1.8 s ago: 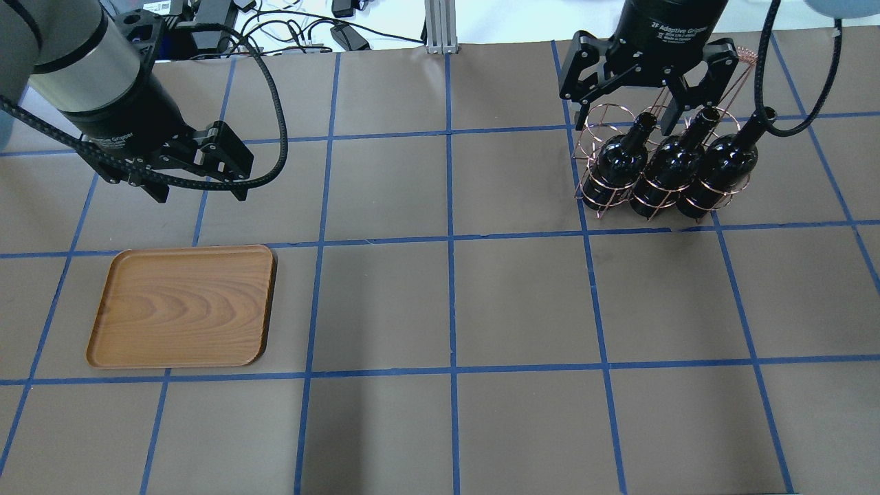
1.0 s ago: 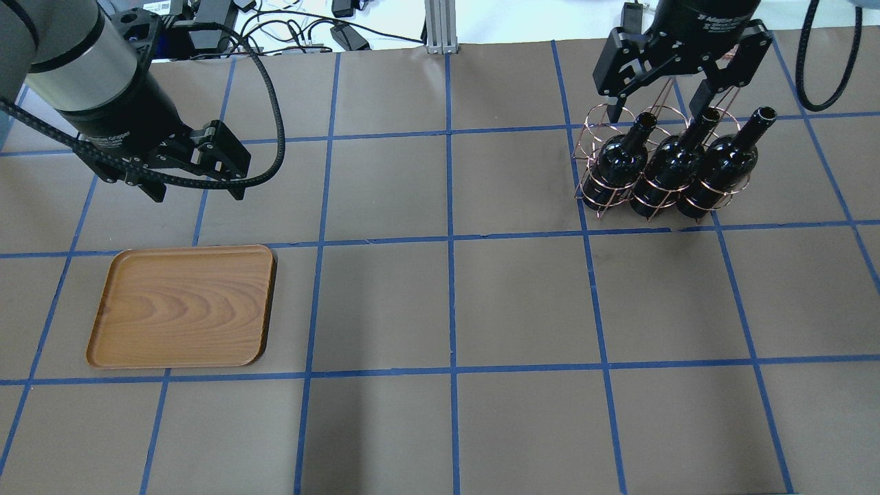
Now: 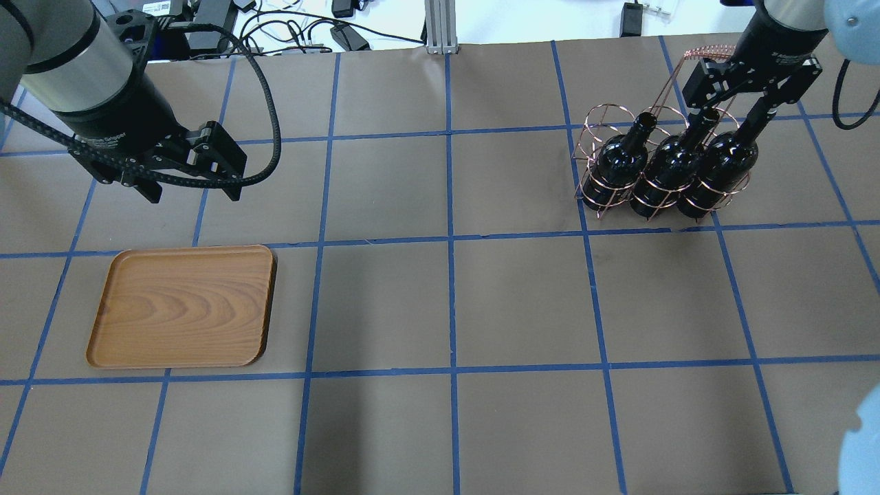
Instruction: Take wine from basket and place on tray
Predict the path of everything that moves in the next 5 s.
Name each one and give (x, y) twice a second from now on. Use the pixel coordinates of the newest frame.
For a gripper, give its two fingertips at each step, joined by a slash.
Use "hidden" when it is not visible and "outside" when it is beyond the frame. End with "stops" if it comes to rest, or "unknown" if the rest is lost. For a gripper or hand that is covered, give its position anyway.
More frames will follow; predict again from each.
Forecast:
dark wine bottle: (671, 166) (671, 166) (671, 166) (675, 162) (693, 142) (743, 150) (600, 209) (446, 242) (412, 260) stops
robot's right gripper: (690, 120)/(746, 119) (669, 123)/(723, 123) (673, 132)/(721, 131) (688, 137)/(709, 136) (717, 105)/(742, 103) (776, 106)/(809, 104) (626, 171)/(660, 173) (431, 210)/(456, 215) (394, 232)/(416, 237) (389, 238)/(411, 244) (381, 190)/(434, 205)

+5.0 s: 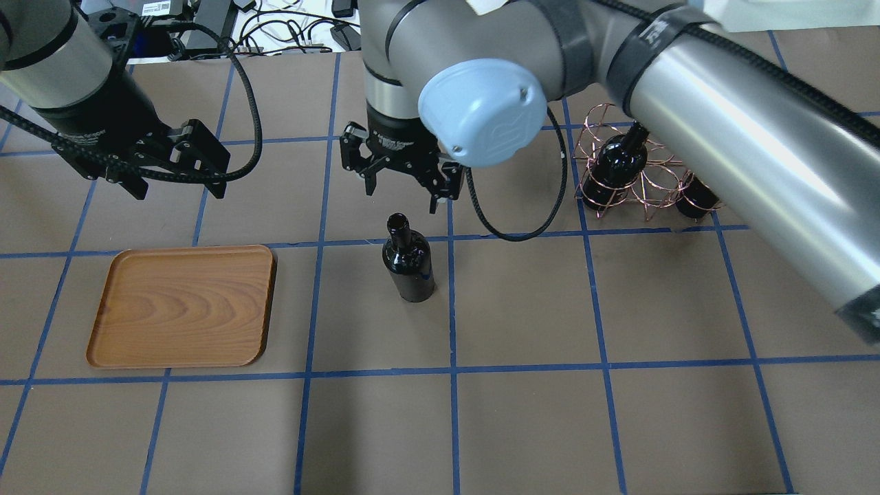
dark wine bottle: (410, 261) (410, 261) (410, 261) (410, 261) (410, 261) (410, 261) (410, 261) (410, 261) (404, 260) (363, 250) (269, 230)
robot's left gripper: (146, 193)/(219, 193) (168, 184)/(239, 185) (267, 185)/(338, 193) (346, 198)/(413, 206) (365, 201)/(427, 210) (368, 218)/(426, 228) (376, 224)/(419, 232) (385, 229)/(410, 234) (387, 230)/(407, 233) (350, 213)/(370, 218) (244, 186)/(264, 191)
robot's right gripper: (381, 190)/(434, 205) (551, 120)/(627, 122) (615, 135)/(695, 129) (621, 143)/(696, 135) (617, 137)/(695, 128) (617, 138)/(695, 130) (617, 145)/(695, 138) stops

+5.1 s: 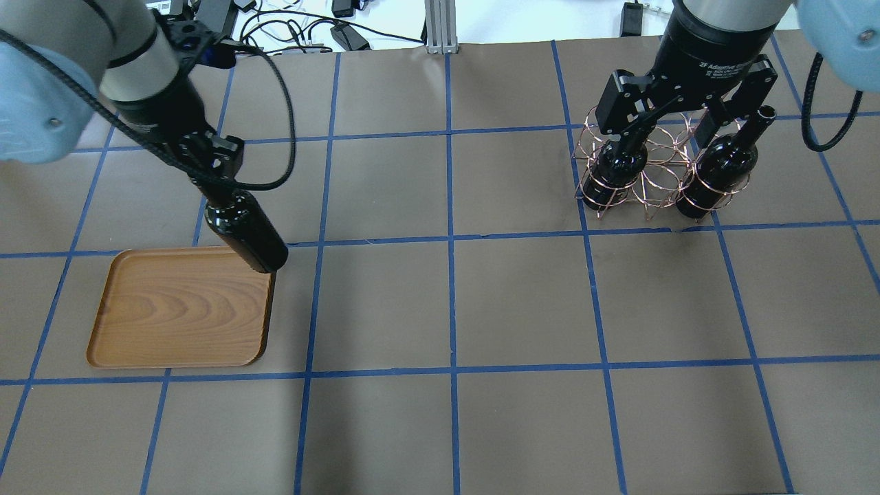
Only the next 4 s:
dark wine bottle: (243, 227) (168, 244) (143, 269) (146, 279) (148, 290) stops
robot's left gripper: (208, 183)/(228, 188) (111, 210)/(129, 214) (98, 226)/(116, 230) (100, 231)/(118, 235) (95, 230)/(121, 235) (74, 216)/(132, 220) (134, 181)/(200, 182) (194, 181)/(264, 186) (208, 190)/(278, 195)

